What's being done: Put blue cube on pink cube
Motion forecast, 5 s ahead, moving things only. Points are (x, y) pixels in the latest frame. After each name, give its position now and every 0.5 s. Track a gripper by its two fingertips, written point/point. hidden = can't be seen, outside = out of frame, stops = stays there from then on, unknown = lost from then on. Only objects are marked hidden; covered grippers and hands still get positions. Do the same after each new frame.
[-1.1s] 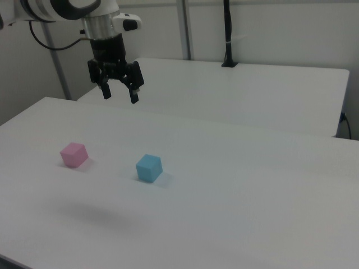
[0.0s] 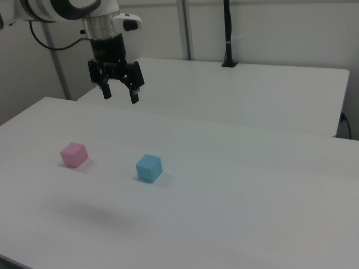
blue cube: (149, 168) (149, 168) (149, 168) (149, 168) (149, 168) (149, 168) (148, 156) (145, 125) (132, 105) (101, 108) (71, 111)
gripper: (135, 103)/(110, 99) (144, 111)/(120, 107) (155, 136)/(132, 132) (157, 160)/(136, 156) (157, 166)/(136, 161) (158, 170)/(140, 166) (156, 166)/(144, 163) (151, 124)/(137, 122) (143, 105)/(129, 103) (93, 92)/(79, 90) (49, 105)/(36, 102)

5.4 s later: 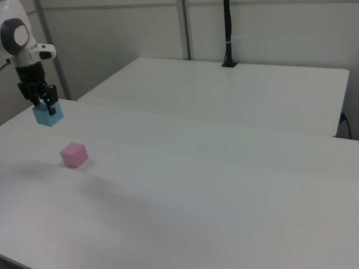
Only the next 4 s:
blue cube: (48, 113) (59, 127) (70, 140) stops
gripper: (53, 114)/(41, 112) (69, 136)/(57, 135) (74, 140)/(63, 138) (74, 139)/(63, 137) (79, 141)/(63, 139) (77, 131)/(60, 129) (52, 90)/(33, 90) (84, 81)/(60, 80) (135, 93)/(107, 90)

